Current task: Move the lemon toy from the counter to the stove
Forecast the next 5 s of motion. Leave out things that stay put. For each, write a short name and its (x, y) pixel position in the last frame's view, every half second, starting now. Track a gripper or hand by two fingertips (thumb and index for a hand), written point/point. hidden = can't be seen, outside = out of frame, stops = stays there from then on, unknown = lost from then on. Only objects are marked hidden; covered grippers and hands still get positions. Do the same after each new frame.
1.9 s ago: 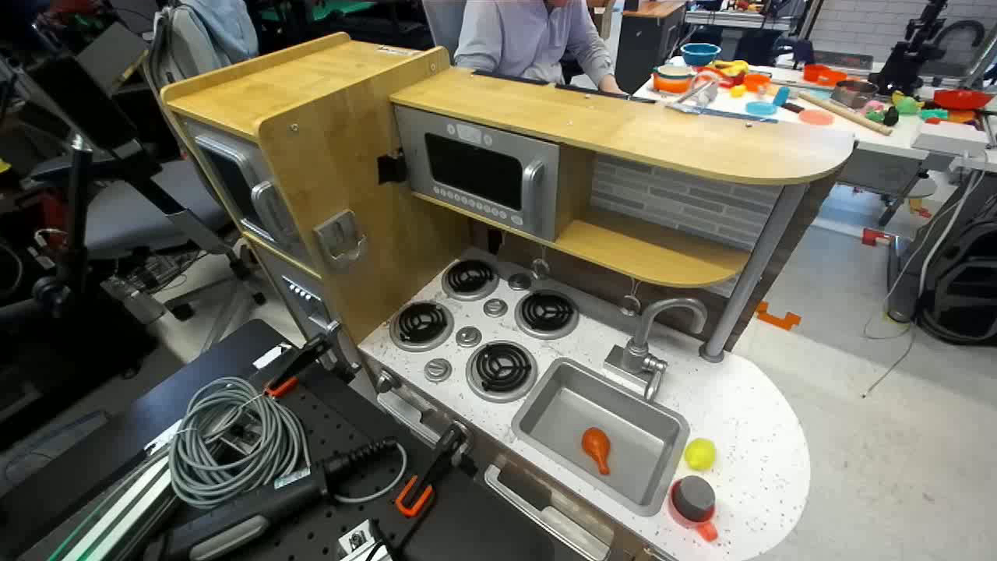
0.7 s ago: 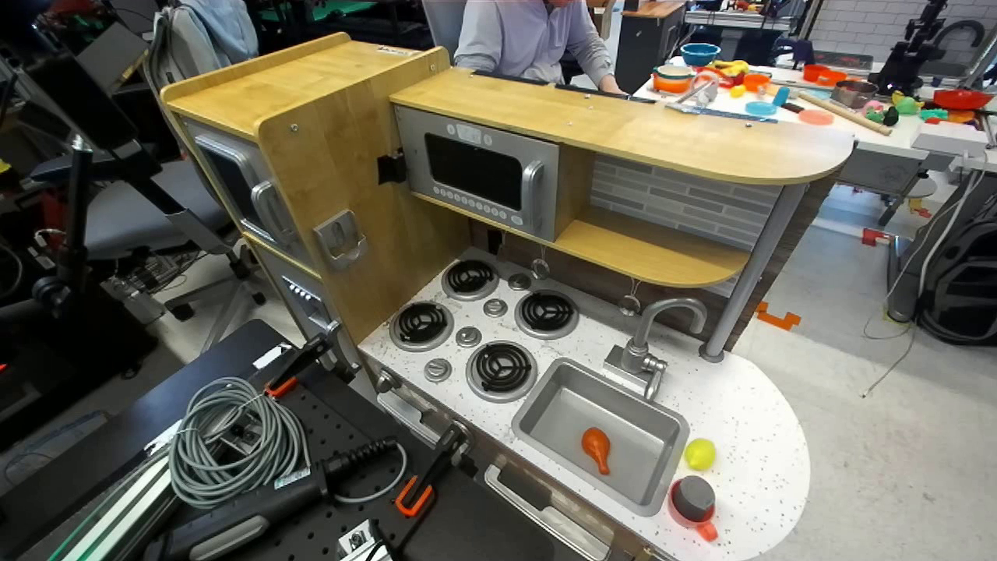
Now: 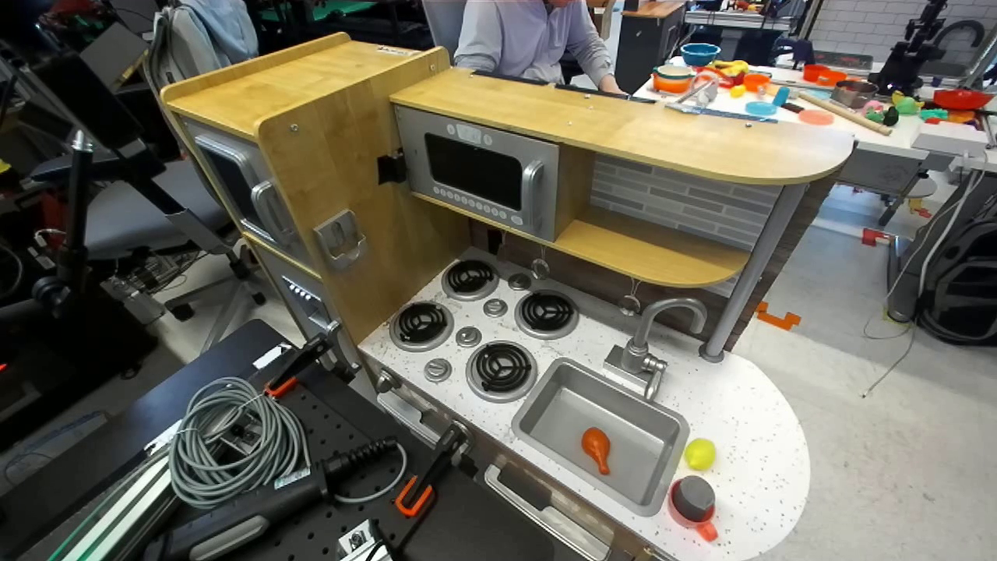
person's hand: (604, 90)/(622, 94) (607, 90)/(629, 94) (593, 38)/(601, 31) (592, 45)/(598, 39) (598, 73)/(610, 72) (603, 84)/(620, 86) (605, 90)/(624, 94) (604, 90)/(622, 94) (604, 90)/(622, 94) outside outside
gripper: (153, 173)/(110, 139) (245, 198)/(192, 166) (456, 349)/(381, 291) (571, 536)/(499, 442) outside/(582, 501) outside/(665, 474) (749, 539)/(718, 461) (760, 499)/(727, 434) (727, 449)/(694, 394) (725, 450)/(676, 404) (749, 488)/(690, 443)

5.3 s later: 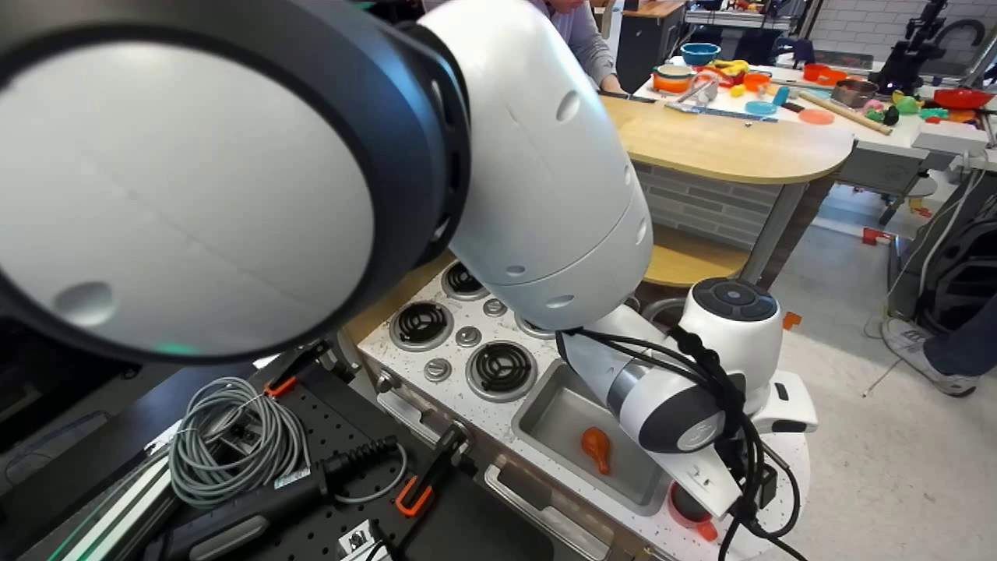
gripper: (739, 498)/(683, 452) (729, 494)/(681, 446) (724, 483)/(690, 451) (717, 469)/(695, 449) (710, 452)/(688, 431) (626, 408)/(606, 390) (546, 399)/(528, 384) (511, 412)/(490, 401) (530, 406)/(506, 402) (533, 382)/(511, 380) (520, 373)/(498, 372)

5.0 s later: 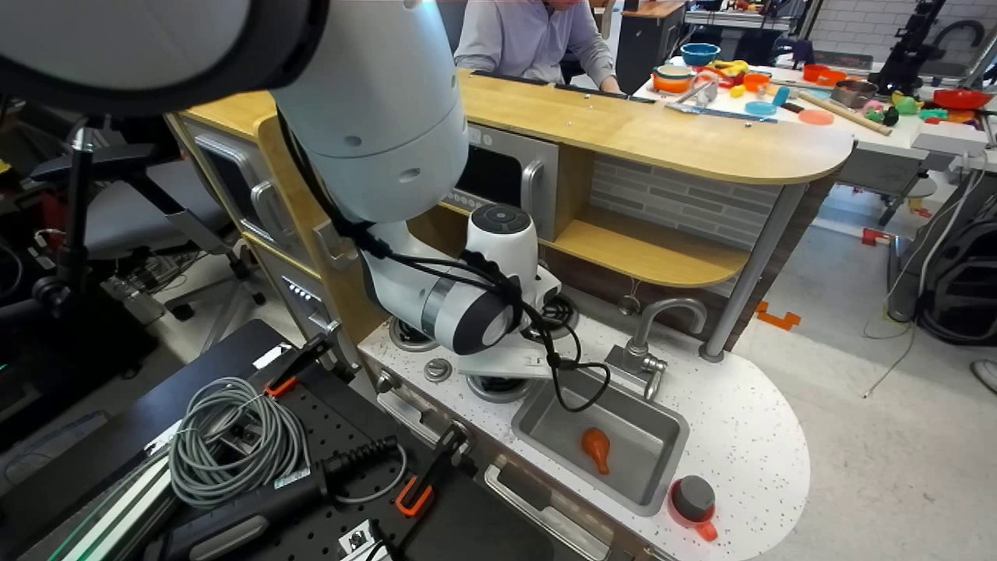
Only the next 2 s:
gripper: (520, 373)/(498, 372) (511, 366)/(489, 366) (532, 371)/(487, 372) (567, 364)/(514, 362) (588, 391)/(529, 371)

